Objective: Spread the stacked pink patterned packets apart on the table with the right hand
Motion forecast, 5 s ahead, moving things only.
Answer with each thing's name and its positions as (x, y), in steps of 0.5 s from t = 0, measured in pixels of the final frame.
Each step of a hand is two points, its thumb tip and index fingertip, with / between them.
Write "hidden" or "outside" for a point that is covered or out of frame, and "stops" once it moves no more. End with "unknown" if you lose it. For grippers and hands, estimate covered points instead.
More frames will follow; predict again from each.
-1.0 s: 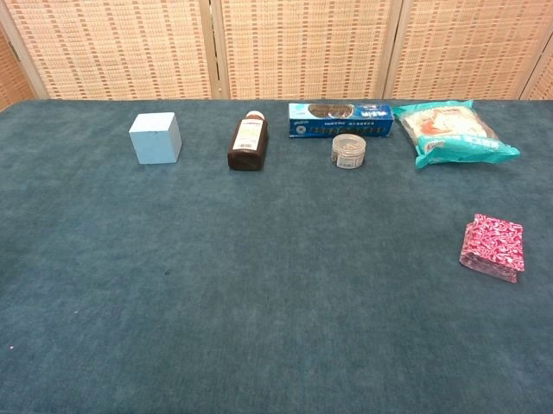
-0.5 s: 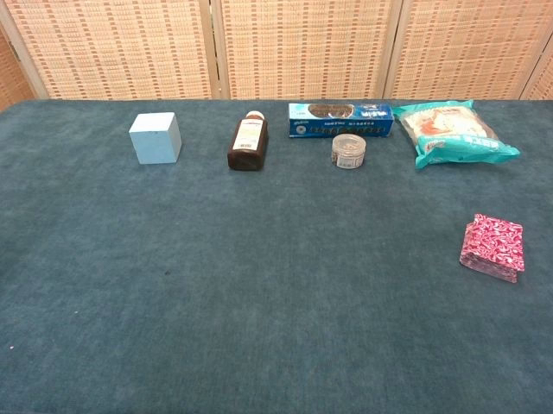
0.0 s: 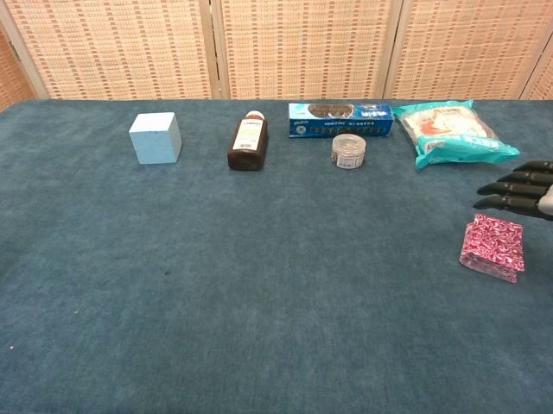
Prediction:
small stack of pink patterned packets: (493, 242) (493, 242) (493, 242) (494, 242) (491, 235) (430, 250) (411, 268) stops
right five-fingered robot hand: (551, 257)/(473, 206) (524, 267)/(450, 222) (521, 267)/(453, 228) (522, 266)/(467, 235) (511, 256)/(460, 223) (449, 270)/(399, 238) (447, 283)/(369, 231) (483, 272)/(401, 217) (512, 265)/(431, 214) (516, 264)/(450, 225) (509, 265)/(461, 237)

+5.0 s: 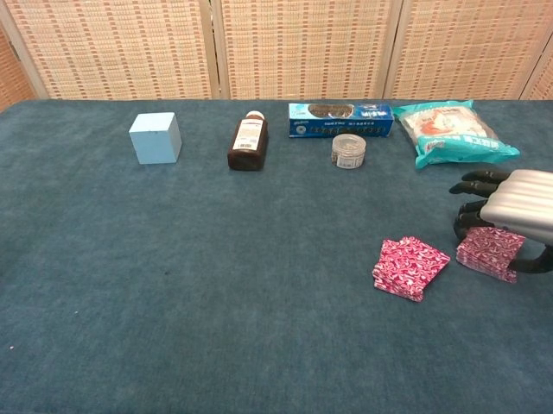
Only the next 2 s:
thick stack of pink patterned packets: (490, 249) (488, 244) (494, 300) (482, 330) (478, 338)
right five-fingered robot hand: (509, 265)/(461, 237) (507, 259)/(458, 231) (521, 317)/(455, 283) (521, 346)/(424, 293) (541, 280)/(468, 225)

